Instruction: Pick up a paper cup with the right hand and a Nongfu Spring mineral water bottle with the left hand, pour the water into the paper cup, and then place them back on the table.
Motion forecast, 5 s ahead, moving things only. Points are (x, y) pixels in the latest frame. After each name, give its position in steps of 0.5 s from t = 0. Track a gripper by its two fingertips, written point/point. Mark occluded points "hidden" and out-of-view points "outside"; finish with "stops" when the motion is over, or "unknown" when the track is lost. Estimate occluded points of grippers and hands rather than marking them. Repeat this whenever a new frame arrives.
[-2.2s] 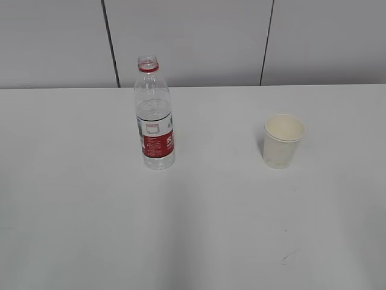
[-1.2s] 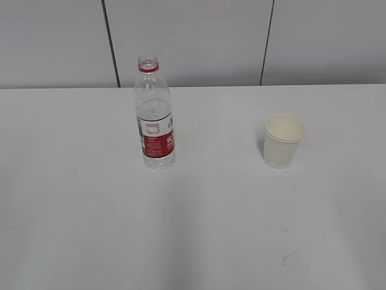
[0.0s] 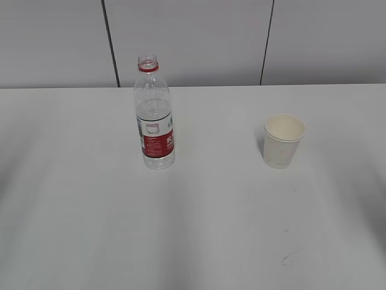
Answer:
robot's left gripper: outside outside/(4, 81) (36, 105)/(52, 110) (36, 105)/(52, 110) (35, 99)/(50, 105) (42, 107)/(57, 112) (41, 102)/(56, 107) (41, 101)/(56, 107) (41, 101)/(56, 107) (41, 102)/(56, 107) (52, 118)/(67, 123)
robot's right gripper: outside outside (339, 138)/(374, 132) (306, 164)/(333, 162) (303, 166)/(329, 166) (283, 151)/(311, 143) (280, 173)/(307, 166) (274, 164)/(301, 158) (271, 151)/(297, 144) (262, 147)/(287, 139) (262, 145)/(282, 138)

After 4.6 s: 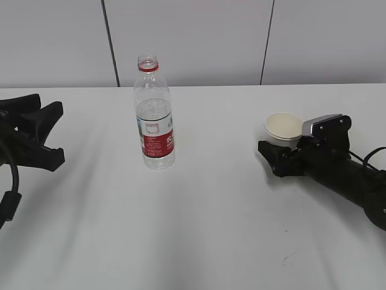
clear water bottle with red label: (154, 116) (154, 116) (154, 116) (154, 116) (154, 116) (153, 115) (152, 113) (148, 107) (143, 106) stops
white paper cup: (282, 140) (281, 140) (281, 140) (280, 140) (279, 141) (268, 148) (247, 160) (216, 164) (208, 156) (207, 156) (206, 160)
robot's left gripper: (41, 102)/(56, 108) (53, 118)/(68, 124) (80, 126)/(107, 140) (118, 123)/(143, 134) (149, 113)/(172, 122) (157, 113)/(171, 118) (157, 111)/(171, 118) (155, 97)/(167, 110) (156, 93)/(163, 110) (155, 91)/(159, 109) (155, 88)/(157, 106)
robot's right gripper: (262, 146)/(286, 138) (262, 145)/(282, 138) (262, 145)/(282, 138) (262, 145)/(282, 138) (262, 145)/(282, 138) (252, 153)/(270, 143) (233, 170)/(246, 154) (195, 178)/(206, 160) (192, 167)/(204, 149) (191, 169)/(203, 150) (190, 175)/(200, 156)

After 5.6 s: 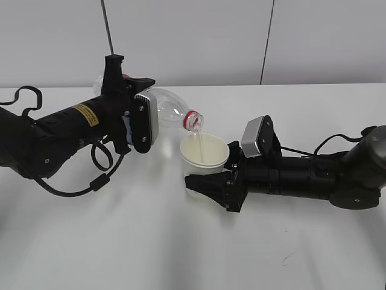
clear water bottle with red label: (144, 101) (142, 99) (141, 98) (141, 97) (141, 96) (141, 94) (140, 93) (137, 92) (131, 92) (127, 88) (124, 86)
white paper cup: (204, 165) (205, 163) (205, 162) (206, 162) (206, 162) (206, 162) (206, 161) (209, 156) (214, 147) (220, 137) (236, 127)
robot's left gripper: (152, 84)/(153, 102) (150, 80)/(151, 97) (150, 79)/(150, 96) (150, 79)/(150, 96) (150, 78)/(150, 95) (149, 76)/(150, 93) (149, 75)/(149, 92) (153, 78)/(155, 95) (141, 78)/(151, 93) (130, 82)/(146, 87) (129, 92)/(144, 94)
robot's right gripper: (189, 179)/(199, 159) (189, 179)/(199, 159) (190, 175)/(200, 156) (190, 175)/(200, 156) (190, 175)/(200, 156) (190, 175)/(201, 157) (190, 175)/(201, 157) (191, 171)/(203, 153) (196, 156)/(210, 142) (201, 147)/(217, 134) (216, 134)/(234, 126)

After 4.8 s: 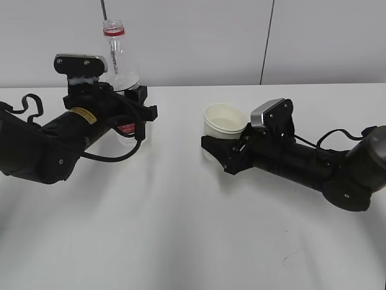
clear water bottle with red label: (124, 85) (124, 86) (124, 86) (124, 86) (124, 86) (125, 93) (127, 104) (127, 107) (128, 109) stops
white paper cup: (223, 132) (248, 123) (257, 130) stops
robot's left gripper: (129, 89)/(144, 91) (129, 90)/(144, 91) (129, 90)/(144, 91) (129, 90)/(144, 91) (129, 90)/(144, 91) (129, 91)/(144, 93) (131, 108)/(146, 110) (128, 107)/(149, 110) (124, 105)/(149, 110) (106, 97)/(133, 103) (85, 100)/(114, 105)
robot's right gripper: (205, 140)/(222, 129) (230, 128)/(251, 121) (240, 136)/(262, 130) (240, 135)/(264, 129) (243, 143)/(268, 137) (253, 153)/(279, 147) (268, 158)/(295, 151) (269, 152)/(297, 145) (273, 154)/(301, 147) (275, 152)/(303, 145) (282, 125)/(313, 119)

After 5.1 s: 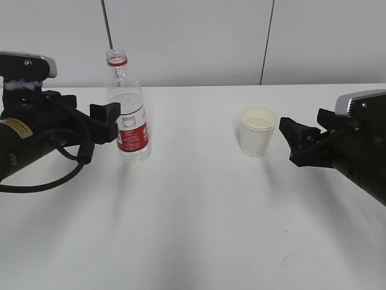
robot's left gripper: (83, 103)/(113, 108) (75, 112)/(105, 118) (69, 139)/(99, 146) (50, 138)/(82, 147) outside/(0, 184) outside outside outside outside stops
robot's right gripper: (284, 123)/(315, 116) (294, 120)/(327, 113) (308, 126)/(343, 119) (348, 124)/outside outside outside outside outside outside outside outside

